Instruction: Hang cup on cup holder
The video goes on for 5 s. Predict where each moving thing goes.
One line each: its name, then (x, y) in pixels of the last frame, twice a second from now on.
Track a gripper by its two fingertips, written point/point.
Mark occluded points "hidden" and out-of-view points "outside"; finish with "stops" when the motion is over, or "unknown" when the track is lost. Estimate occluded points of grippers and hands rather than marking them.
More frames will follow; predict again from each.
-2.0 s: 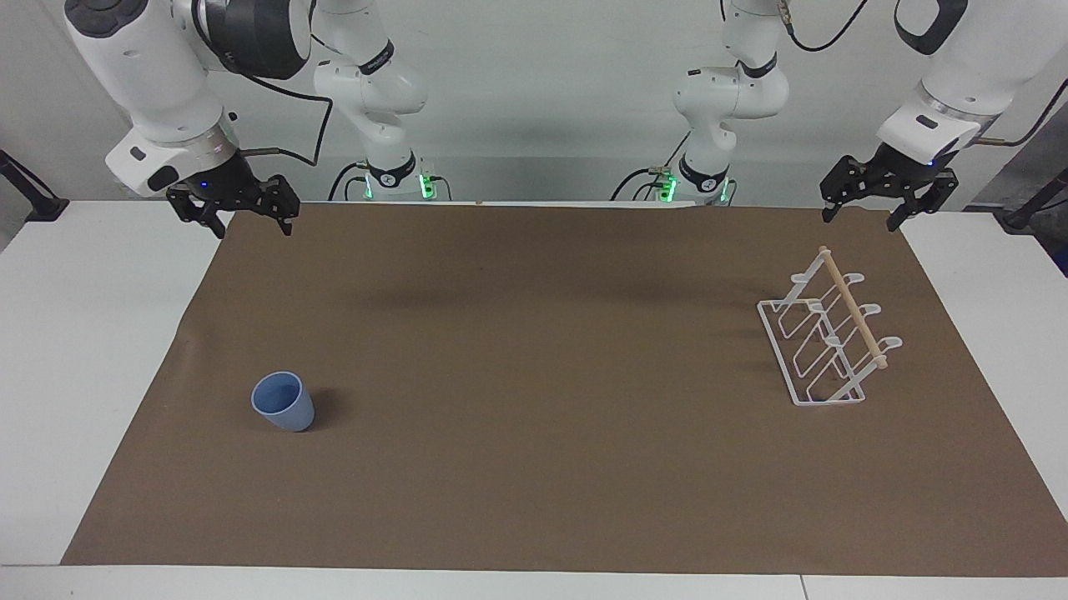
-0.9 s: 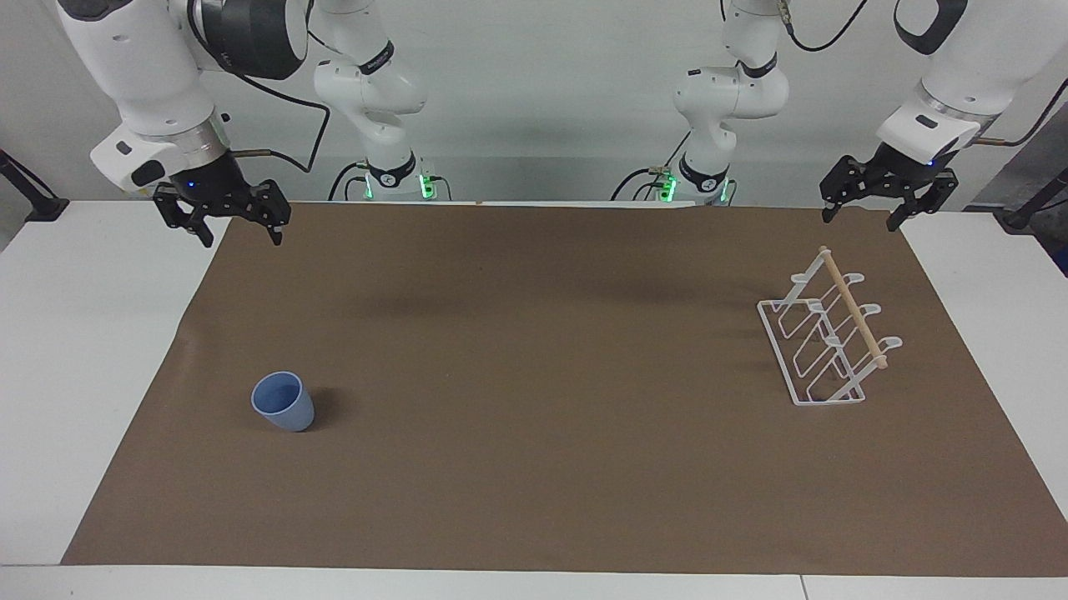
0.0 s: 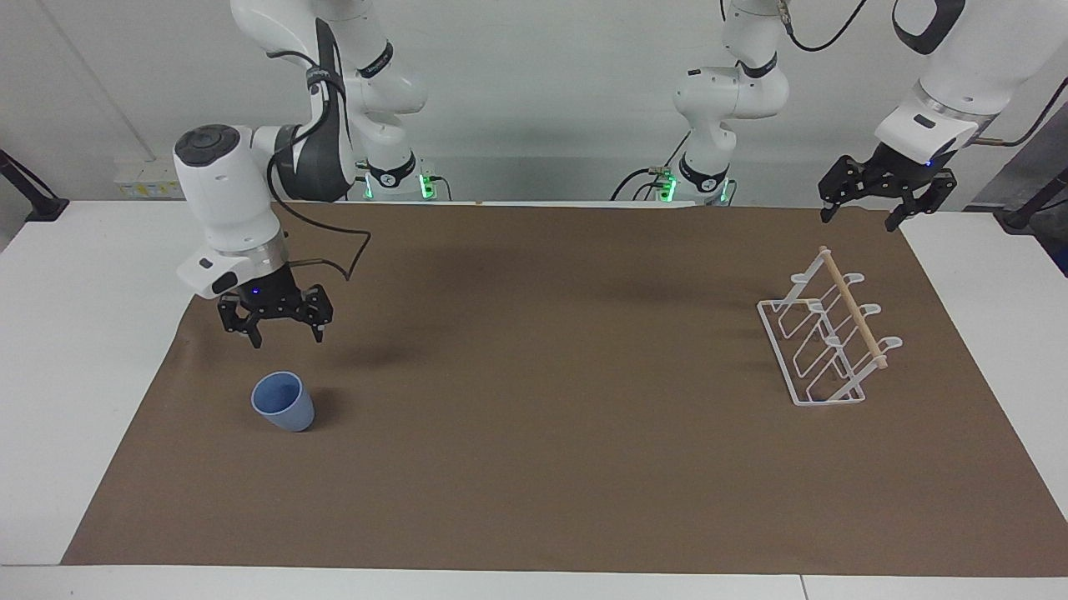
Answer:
blue cup: (284, 402) (284, 402) (284, 402) (284, 402) (285, 405) (285, 407) (272, 385) (256, 303) (314, 255) (423, 239) (527, 209)
robot's left gripper: (828, 218)/(889, 225) (828, 218)/(889, 225) (828, 218)/(888, 225) (828, 218)/(888, 225) (828, 217)/(888, 225) (828, 217)/(888, 225) (829, 217)/(889, 224) (829, 217)/(889, 224) (802, 217)/(861, 240) (759, 211)/(810, 249) (716, 202)/(756, 245)
robot's right gripper: (261, 346)/(318, 341) (263, 388)/(320, 383) (289, 398)/(343, 394) (284, 403)/(338, 400) (298, 408)/(326, 405) (305, 407)/(309, 407) (292, 384)/(296, 384) (269, 289)/(273, 289) (332, 246)/(336, 245) (428, 234)/(431, 233) (527, 207)/(529, 206)

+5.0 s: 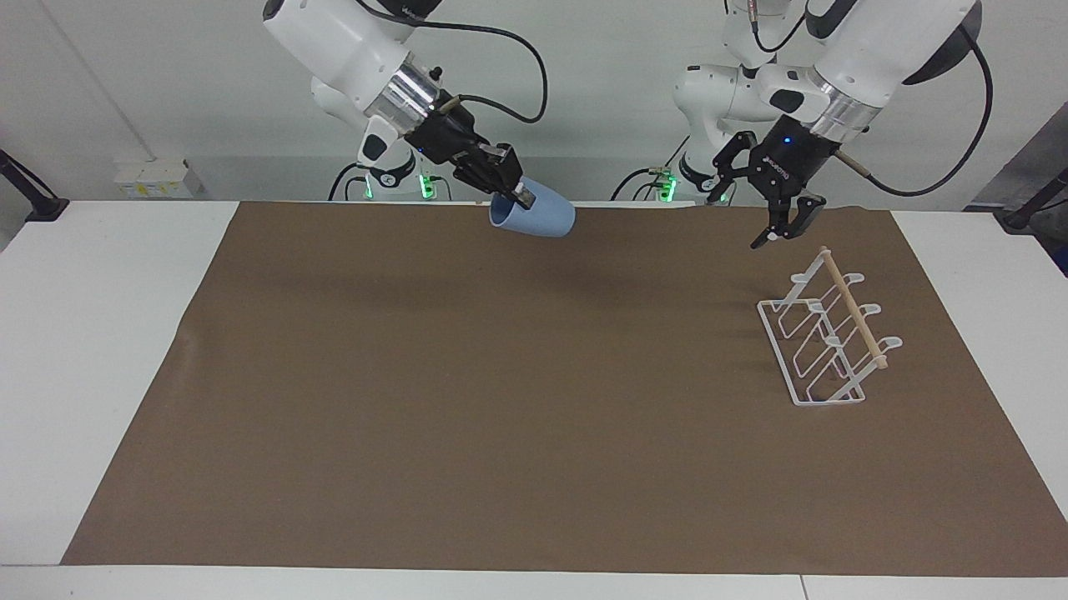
blue cup: (531, 208) (609, 190) (607, 192) (606, 192) (604, 192) (603, 192) (612, 197) (657, 219) (721, 236) (776, 251) (815, 282)
robot's left gripper: (714, 202)/(755, 245) (664, 191)/(697, 235) (655, 189)/(681, 232) (620, 180)/(642, 220) (604, 186)/(620, 222) (604, 188)/(619, 221) (613, 192)/(629, 224) (652, 213)/(670, 242) (728, 222)/(746, 250) (784, 237)/(800, 265) (826, 265)/(839, 296)
robot's right gripper: (529, 206)/(532, 205) (596, 190)/(597, 191) (593, 193)/(594, 194) (593, 194)/(594, 194) (593, 194)/(594, 195) (593, 194)/(594, 195) (588, 192)/(595, 197) (587, 192)/(594, 197) (572, 203)/(586, 200) (509, 236)/(535, 227) (463, 244)/(493, 233)

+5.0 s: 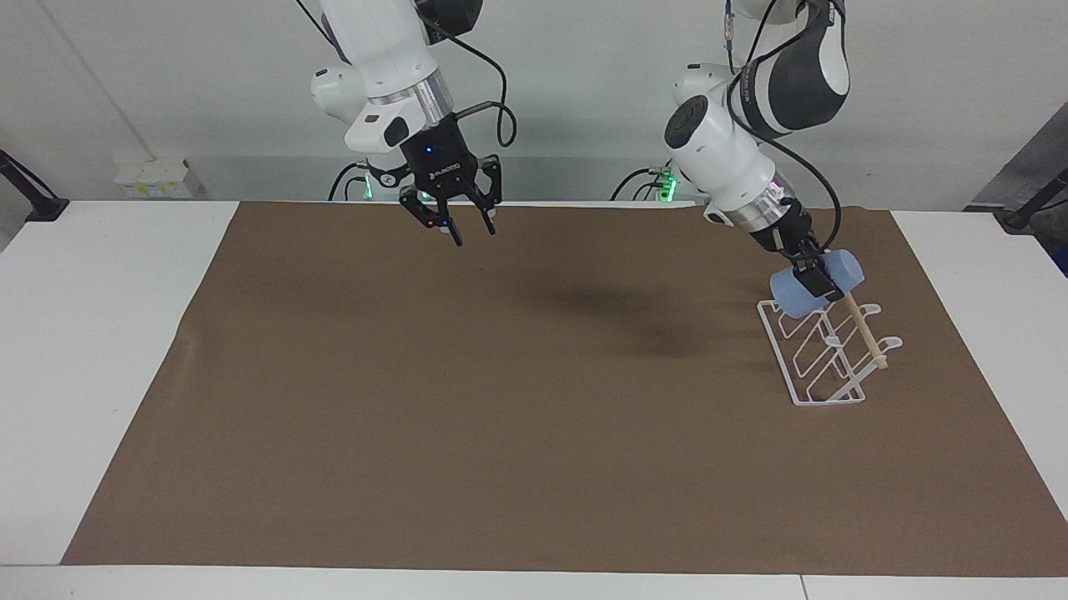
blue cup: (816, 283) (833, 305) (848, 316) (858, 323) (846, 335) (821, 355) (814, 362) stops
robot's left gripper: (827, 266)/(839, 297) (847, 286)/(855, 319) (864, 298)/(872, 329) (873, 305)/(881, 337) (874, 309)/(882, 340) (872, 303)/(882, 342) (832, 272)/(855, 307) (767, 238)/(807, 262) (748, 231)/(802, 246) (779, 232)/(838, 244) (768, 232)/(826, 244)
robot's right gripper: (461, 243)/(491, 233) (410, 232)/(442, 222) (353, 225)/(385, 218) (274, 222)/(307, 219) (256, 226)/(302, 223) (240, 233)/(291, 229) (230, 229)/(293, 225) stops

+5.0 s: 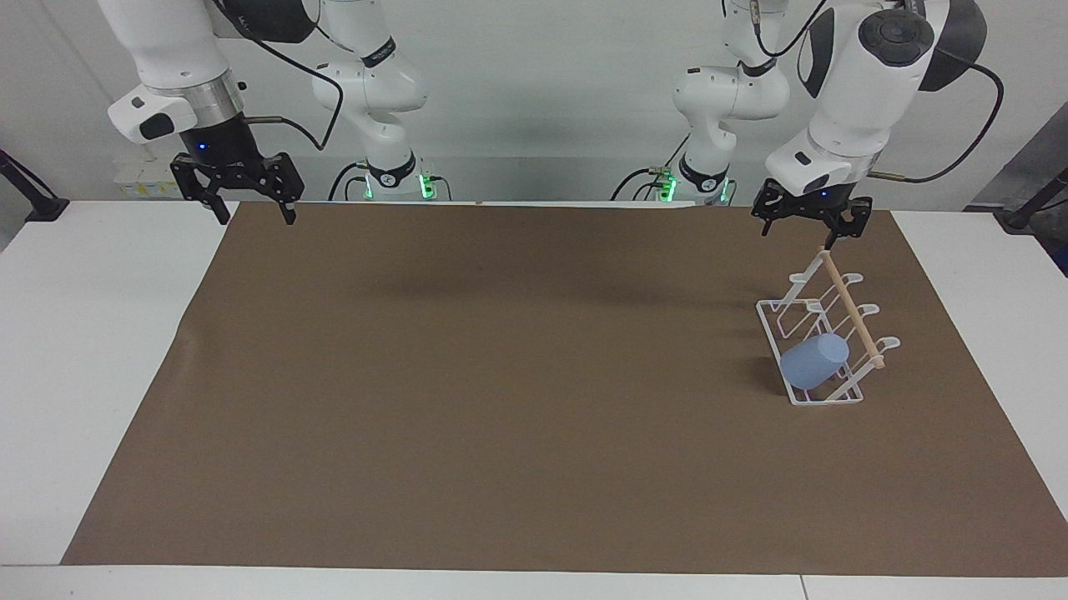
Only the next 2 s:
robot's left gripper: (768, 232)/(826, 244) (796, 232)/(856, 241) (805, 226)/(864, 235) (803, 224)/(863, 233) (817, 224)/(875, 231)

